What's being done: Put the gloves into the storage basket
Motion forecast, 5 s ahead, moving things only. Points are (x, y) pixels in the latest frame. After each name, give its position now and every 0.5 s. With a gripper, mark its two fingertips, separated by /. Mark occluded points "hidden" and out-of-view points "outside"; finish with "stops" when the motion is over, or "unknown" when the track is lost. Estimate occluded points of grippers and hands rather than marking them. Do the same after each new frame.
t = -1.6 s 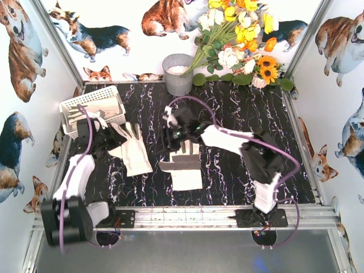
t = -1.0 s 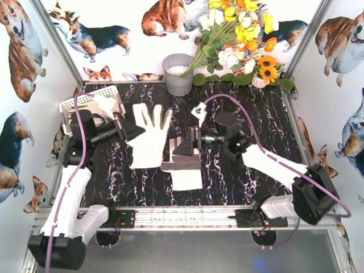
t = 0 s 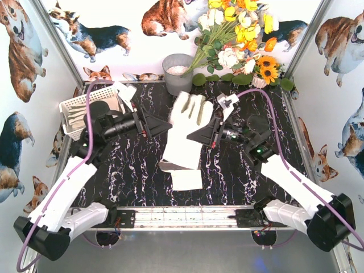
white work glove with olive finger sides: (187, 131) (192, 139) (196, 146) (194, 148) (196, 151) (200, 153) (199, 151) (190, 157) (184, 155) (187, 154) (191, 155)
robot's left gripper: (165, 119)/(171, 124) (164, 126)/(168, 134) (194, 141)/(191, 152) (189, 144)/(186, 153) (183, 151)/(182, 159) (182, 157)/(183, 159) (180, 154)/(180, 154) (164, 153)/(168, 153) (164, 146)/(166, 152) (182, 152)/(177, 162) (179, 160)/(175, 169)
robot's right gripper: (187, 135)/(187, 135) (194, 146)/(194, 146) (197, 152)/(197, 152) (197, 152)/(197, 152) (199, 153)/(199, 153) (199, 152)/(199, 152) (199, 150)/(199, 150) (186, 156)/(186, 156) (182, 152)/(182, 152) (186, 155)/(186, 155) (190, 153)/(190, 153)

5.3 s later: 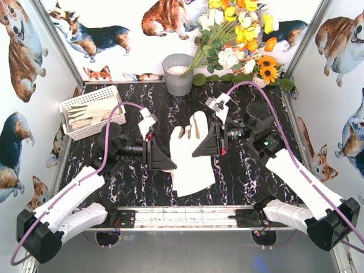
white work glove with olive finger sides: (192, 155) (187, 160) (184, 163) stops
robot's left gripper: (178, 162)/(177, 166) (172, 154)/(172, 154) (171, 164)/(171, 164) (172, 163)/(172, 163) (174, 166)/(174, 166) (171, 167)/(171, 167) (169, 166)/(169, 166) (166, 167)/(166, 167) (167, 169)/(167, 169) (160, 160)/(163, 159) (179, 163)/(180, 163)
robot's right gripper: (192, 154)/(192, 154) (189, 150)/(189, 150) (188, 162)/(188, 162) (189, 160)/(189, 160) (190, 163)/(190, 163) (193, 166)/(193, 166) (192, 165)/(192, 165) stops

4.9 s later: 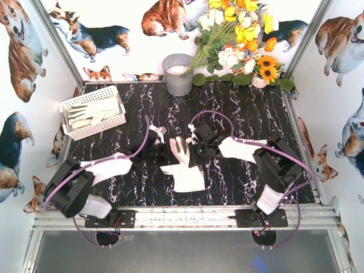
robot's left gripper: (179, 162)/(179, 162) (180, 167)/(180, 167) (179, 168)/(181, 168) (178, 163)/(181, 162) (176, 171)/(177, 171) (176, 171)/(177, 171) (170, 170)/(177, 168) (163, 162)/(174, 161) (169, 161)/(177, 163) (175, 161)/(179, 164) (179, 168)/(179, 169)
robot's right gripper: (190, 166)/(190, 166) (193, 163)/(197, 162) (207, 155)/(216, 155) (196, 163)/(205, 166) (187, 164)/(195, 166) (183, 167)/(189, 169) (186, 170)/(186, 170) (183, 163)/(184, 163) (183, 160)/(183, 160) stops

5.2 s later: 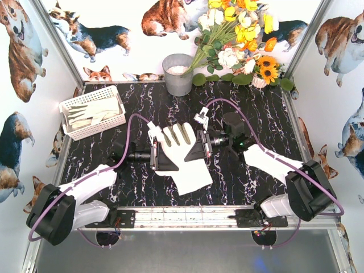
white work glove with olive finger sides: (184, 159) (179, 165) (161, 142) (105, 106) (95, 106) (95, 106) (93, 104) (93, 107) stops
white work glove with grey band: hidden (179, 167) (161, 145) (105, 109) (95, 109) (95, 108) (93, 106) (93, 109) stops
robot's left gripper: (179, 169)/(179, 169) (177, 164)/(177, 165) (160, 134)/(162, 132) (102, 100)/(104, 96) (91, 93)/(94, 89) (93, 95)/(96, 92) (91, 86)/(94, 83) (95, 95)/(97, 92) (98, 108)/(100, 105) (90, 111)/(97, 104) (91, 104)/(95, 102)
robot's right gripper: (184, 159)/(184, 159) (193, 144)/(196, 143) (202, 140)/(209, 139) (213, 144)/(222, 140) (213, 145)/(222, 142) (210, 145)/(219, 143) (208, 144)/(217, 143) stops

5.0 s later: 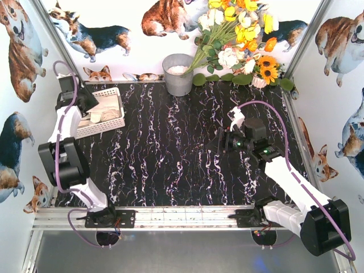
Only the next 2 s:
robot's left gripper: (93, 104)/(96, 102) (96, 116)/(99, 115) (94, 98)/(110, 95) (91, 136)/(110, 129) (106, 141)/(124, 139)
robot's right gripper: (206, 145)/(214, 143) (206, 146)/(215, 143) (209, 140)/(220, 137) (246, 135)/(262, 142) (242, 142)/(261, 143)

